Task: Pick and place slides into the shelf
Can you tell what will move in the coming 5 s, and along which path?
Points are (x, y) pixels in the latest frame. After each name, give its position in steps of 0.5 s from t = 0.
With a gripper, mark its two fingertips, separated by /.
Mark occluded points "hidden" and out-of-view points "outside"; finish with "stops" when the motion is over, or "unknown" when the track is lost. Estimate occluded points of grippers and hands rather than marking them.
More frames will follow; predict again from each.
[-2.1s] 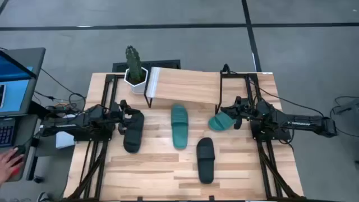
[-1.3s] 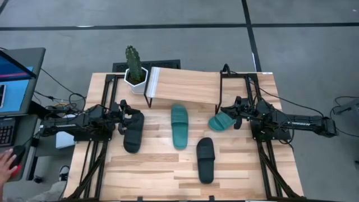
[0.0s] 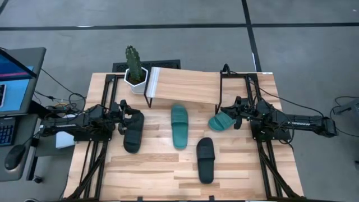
robot's left gripper: (141, 112)/(140, 119) (141, 112)/(140, 119) (141, 112)/(140, 119) (141, 112)/(140, 119) (141, 113)/(140, 120) (123, 129)/(115, 136) (129, 130)/(123, 137) (136, 124)/(133, 129) (132, 112)/(130, 119) (136, 129)/(136, 135) (139, 147)/(138, 154)

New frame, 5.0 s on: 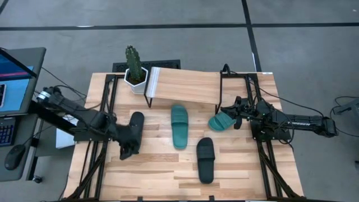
black slide sandal: (134, 132) (134, 132) (134, 132) (134, 132) (134, 132) (133, 133) (131, 138) (139, 147) (151, 131) (163, 116) (162, 92)
robot's left gripper: (139, 147)/(138, 154) (133, 146)/(134, 154) (131, 149)/(131, 156) (132, 148)/(132, 156) (133, 149)/(133, 153) (133, 151)/(133, 152) (130, 158)/(130, 158) (137, 164)/(137, 164) (142, 156)/(142, 156) (151, 134)/(151, 134) (157, 101)/(157, 101)

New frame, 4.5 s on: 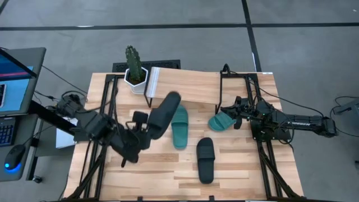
black slide sandal: (163, 116) (162, 92) (162, 69) (159, 76) (160, 80) (161, 79) (162, 78) (161, 79) (159, 82) (157, 84) (157, 84)
robot's left gripper: (151, 134)/(151, 134) (157, 101)/(157, 101) (158, 89)/(158, 89) (158, 92)/(158, 92) (157, 97)/(157, 97) (157, 102)/(157, 102) (157, 98)/(157, 98) (158, 96)/(158, 96) (156, 97)/(156, 97) stops

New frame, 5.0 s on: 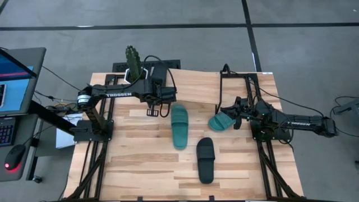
robot's left gripper: (155, 98)/(155, 98) (155, 100)/(155, 102) (155, 98)/(154, 104) (145, 101)/(144, 107) (144, 91)/(144, 99) (118, 93)/(116, 101) (129, 112)/(126, 118) (129, 112)/(127, 118) (131, 115)/(129, 120) (128, 113)/(125, 119) (124, 111)/(121, 117)
robot's right gripper: (220, 109)/(220, 109) (220, 109)/(220, 109) (220, 109)/(220, 109) (220, 109)/(220, 109) (220, 109)/(220, 109) (220, 109)/(220, 109) (220, 109)/(220, 109) (221, 107)/(221, 107) (222, 101)/(222, 101) (221, 111)/(221, 111) (233, 142)/(233, 142)

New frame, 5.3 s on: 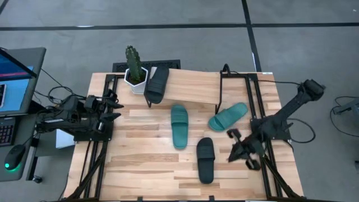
robot's right gripper: (227, 165)/(227, 165) (189, 177)/(189, 177) (198, 158)/(198, 158) (201, 159)/(201, 159) (200, 180)/(200, 180) (213, 178)/(213, 178) (225, 154)/(225, 154) (230, 158)/(230, 158) (222, 187)/(222, 187) (225, 176)/(225, 176) (228, 157)/(228, 157)

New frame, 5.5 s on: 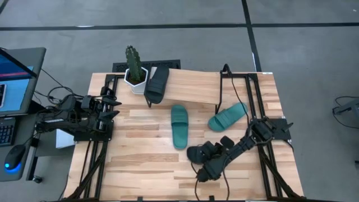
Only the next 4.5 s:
robot's right gripper: (217, 144)/(217, 144) (230, 159)/(230, 159) (240, 155)/(240, 155) (246, 142)/(246, 142) (242, 136)/(242, 136) (245, 136)/(245, 136) (229, 147)/(229, 147) (222, 144)/(225, 142) (217, 140)/(225, 135) (217, 141)/(225, 136)

